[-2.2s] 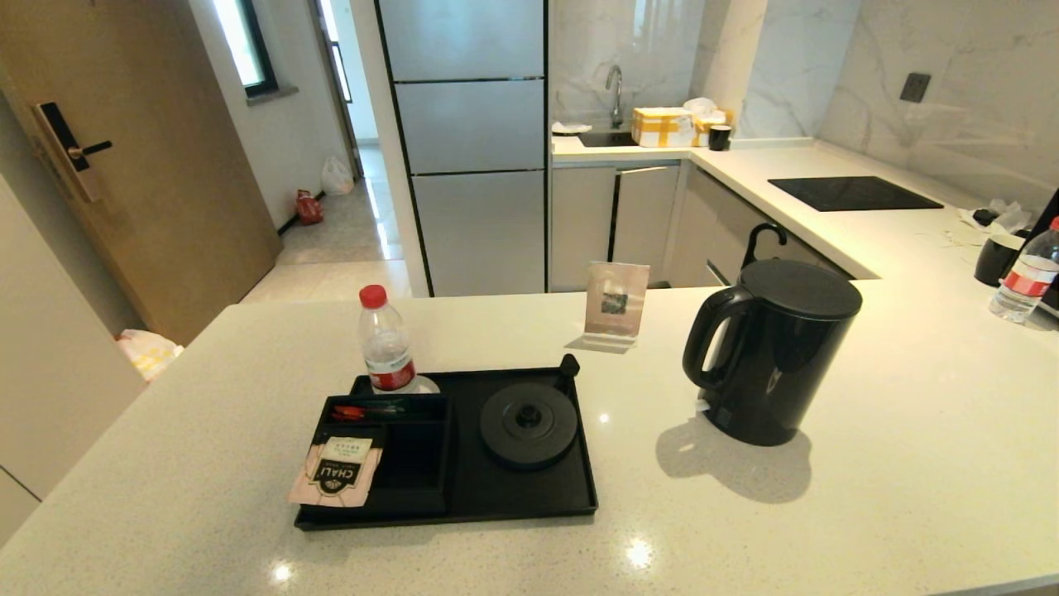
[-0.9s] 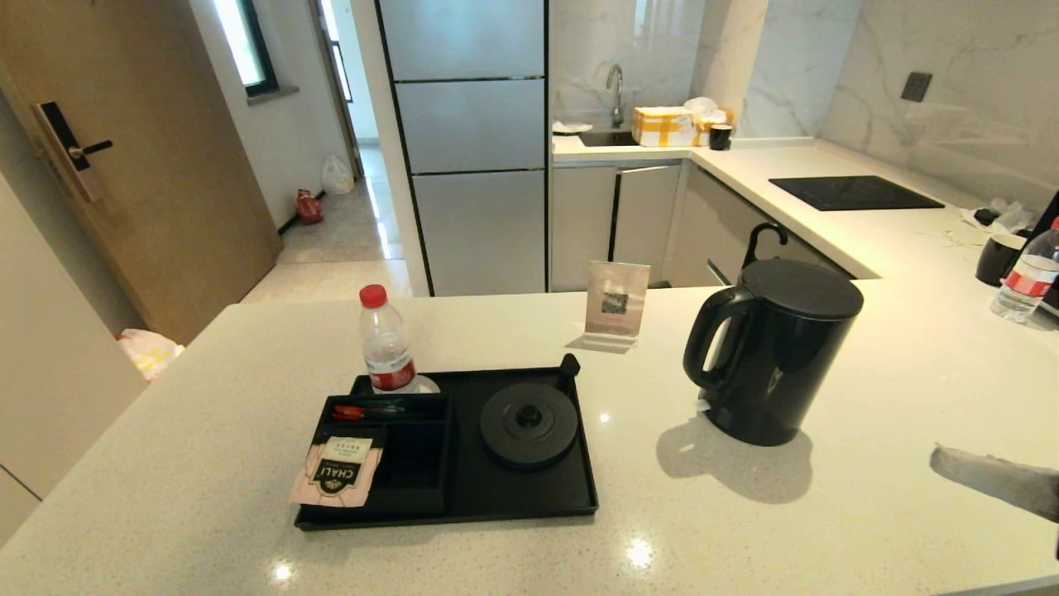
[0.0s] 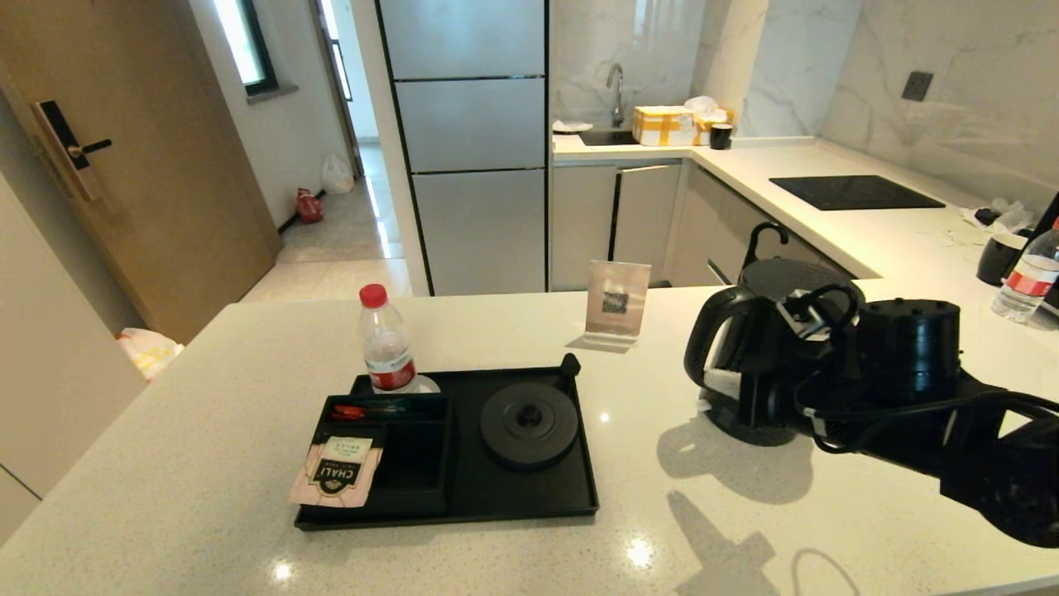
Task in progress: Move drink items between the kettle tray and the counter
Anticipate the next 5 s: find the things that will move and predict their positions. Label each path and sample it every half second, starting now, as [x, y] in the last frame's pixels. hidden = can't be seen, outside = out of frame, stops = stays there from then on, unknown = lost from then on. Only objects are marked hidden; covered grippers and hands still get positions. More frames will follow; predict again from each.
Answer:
black electric kettle: [774, 349] [774, 349] [774, 349] [774, 349] [774, 349] [776, 347] [778, 345] [779, 345] [778, 347] [757, 349] [694, 336]
robot's right gripper: [725, 376] [710, 374] [713, 380] [721, 382] [715, 365] [698, 349] [698, 341] [691, 339] [694, 338] [686, 322] [633, 327]

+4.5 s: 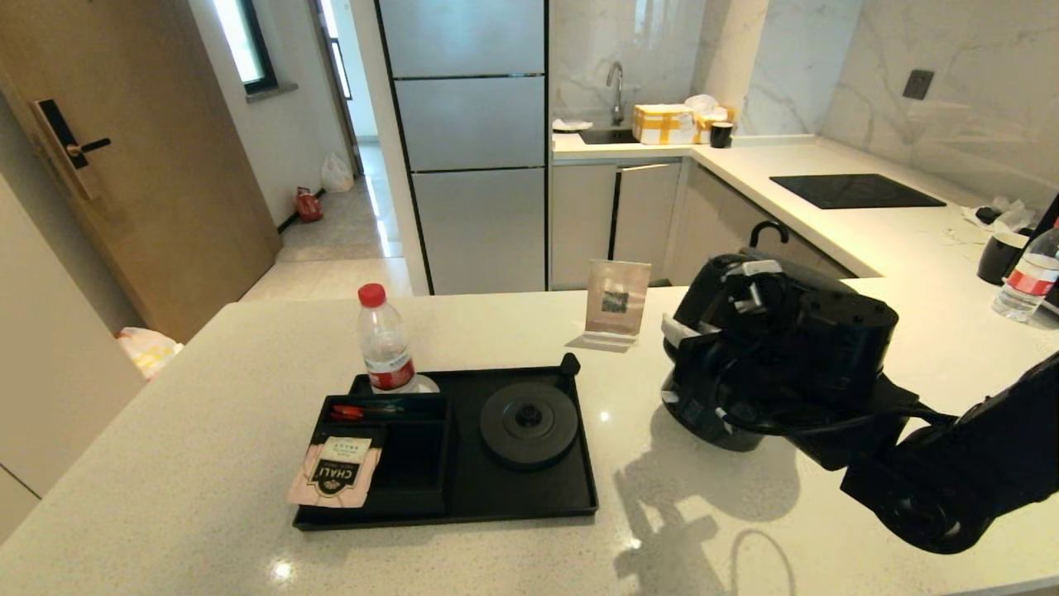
black electric kettle: [755, 349] [689, 335] [617, 349] [551, 364] [539, 365] [528, 365] [516, 367] [515, 366] [531, 360] stops
robot's right gripper: [683, 320] [629, 329] [556, 367] [503, 410] [491, 411] [481, 401] [470, 422] [475, 418] [482, 390] [487, 392] [481, 401]

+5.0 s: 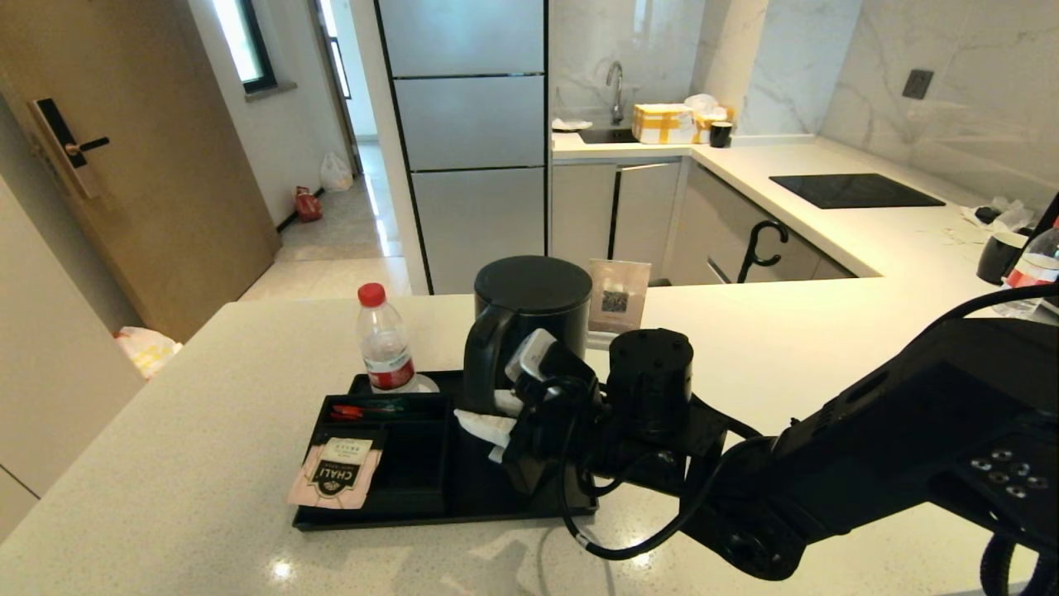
robot's right gripper: [481, 401] [476, 414] [478, 424] [477, 419] [477, 419] [482, 418] [486, 438] [492, 445] [513, 391] [553, 364] [780, 251]

